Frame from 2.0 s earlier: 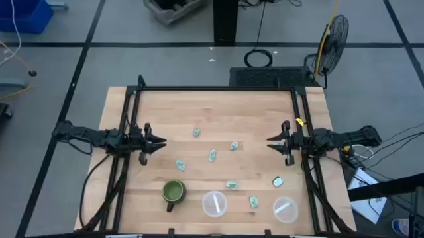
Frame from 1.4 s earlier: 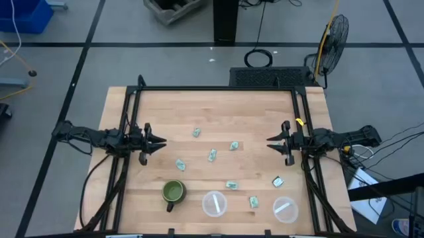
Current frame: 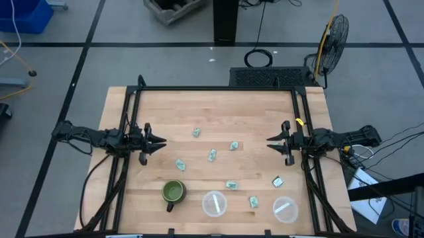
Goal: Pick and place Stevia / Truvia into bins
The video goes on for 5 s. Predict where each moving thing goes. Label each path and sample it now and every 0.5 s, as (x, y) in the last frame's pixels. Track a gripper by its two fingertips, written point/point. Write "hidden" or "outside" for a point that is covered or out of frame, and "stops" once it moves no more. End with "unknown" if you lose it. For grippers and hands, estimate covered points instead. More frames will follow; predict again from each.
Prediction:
robot's left gripper: (167, 141)/(166, 145) (167, 141)/(166, 145) (167, 141)/(166, 145) (167, 140)/(167, 144) (165, 137)/(165, 141) (165, 133)/(165, 137) (162, 123)/(162, 127) (168, 121)/(170, 124) (173, 121)/(175, 124) stops
robot's right gripper: (266, 146)/(266, 141) (266, 146)/(266, 141) (266, 146)/(266, 141) (266, 146)/(266, 141) (267, 146)/(266, 141) (267, 145)/(267, 140) (268, 129)/(271, 122) (272, 139)/(276, 134) (276, 141)/(281, 137) (278, 144)/(283, 141) (275, 142)/(280, 138)

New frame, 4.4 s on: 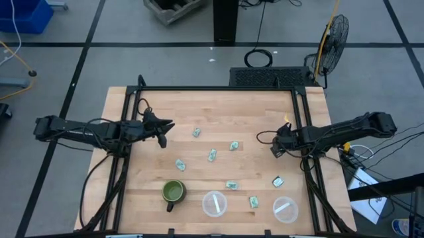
green sweetener packet: hidden hidden hidden hidden hidden (263, 172) (277, 198) hidden hidden hidden hidden
robot's left gripper: (173, 121)/(175, 124) (173, 121)/(175, 124) (173, 121)/(175, 124) (173, 121)/(175, 124) (173, 121)/(175, 124) (173, 122)/(175, 125) (173, 122)/(175, 125) (172, 115)/(174, 118) (169, 101)/(172, 104) (171, 103)/(174, 105) (184, 112)/(186, 115)
robot's right gripper: (279, 144)/(284, 141) (276, 144)/(281, 140) (274, 141)/(278, 139) (276, 141)/(277, 140) (270, 140)/(270, 140) (262, 168)/(262, 168) (277, 199)/(277, 199) (285, 209)/(285, 209) (282, 207)/(283, 205) (283, 209)/(283, 206) (264, 165)/(264, 162)

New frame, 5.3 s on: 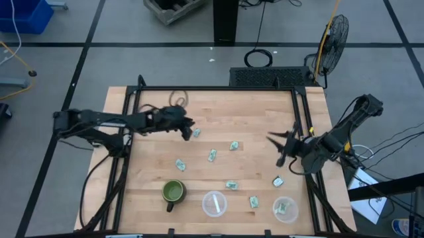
green sweetener packet: (197, 132) hidden hidden hidden hidden hidden (206, 184) (211, 191) (215, 203) (213, 209) (213, 209)
robot's left gripper: (194, 121)/(196, 123) (198, 129)/(200, 133) (196, 133)/(198, 136) (198, 132)/(200, 135) (197, 133)/(198, 135) (199, 133)/(199, 133) (211, 162)/(211, 162) (212, 200)/(212, 200) (217, 207)/(216, 208) (215, 199)/(215, 200) (196, 164)/(196, 165)
robot's right gripper: (268, 136)/(269, 132) (276, 113)/(278, 110) (263, 120)/(264, 117) (263, 117)/(265, 114) stops

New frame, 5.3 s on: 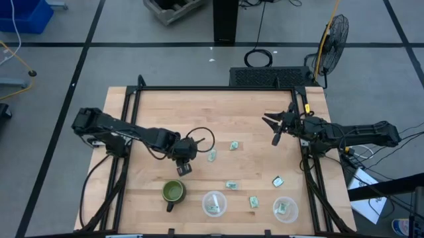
green sweetener packet: hidden hidden hidden hidden hidden (203, 171) (209, 180) hidden hidden (215, 204) (215, 204)
robot's left gripper: (186, 156)/(188, 160) (179, 159)/(181, 163) (176, 160)/(178, 164) (177, 162)/(178, 163) (185, 160)/(185, 160) (205, 164)/(205, 165) (214, 187)/(213, 187) (211, 201)/(211, 201) (211, 202)/(211, 202) (214, 196)/(214, 197) (205, 182)/(204, 183)

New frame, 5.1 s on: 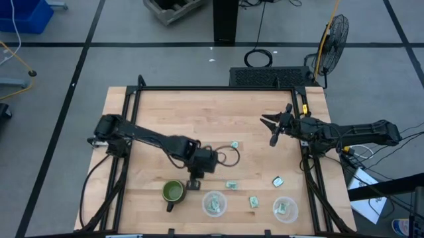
green sweetener packet: (234, 145) (234, 145) (234, 145) (234, 145) (234, 145) (234, 145) (238, 155) (266, 187) (284, 208) stops
robot's left gripper: (203, 176)/(202, 177) (197, 131)/(197, 132) (195, 119)/(195, 120) (195, 120)/(196, 121) (196, 123)/(196, 124) (196, 123)/(196, 124) (196, 123)/(196, 124) (196, 123)/(196, 124) (201, 121)/(202, 122) stops
robot's right gripper: (261, 118)/(263, 115) (255, 129)/(255, 126) (237, 150)/(236, 144) (234, 151)/(234, 145) (234, 151)/(234, 146) (235, 145)/(235, 145) (235, 155)/(235, 155) (273, 194)/(273, 194) (288, 206)/(288, 206) (291, 211)/(291, 211) (291, 214)/(290, 213)

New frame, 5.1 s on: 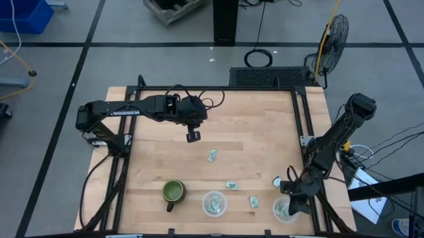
dark-edged green sweetener packet: (278, 181) (278, 181) (278, 181) (278, 183) (277, 186) (276, 187) (275, 188) (274, 189) (273, 189) (271, 187) (268, 183)
robot's right gripper: (291, 216)/(290, 214) (284, 201)/(283, 199) (276, 174)/(276, 171) (277, 179)/(277, 177) (280, 182)/(280, 181) (279, 185)/(280, 180) (279, 184)/(279, 179) (277, 178)/(276, 175) (276, 181)/(274, 177) (274, 182)/(273, 180) (265, 180)/(265, 180)

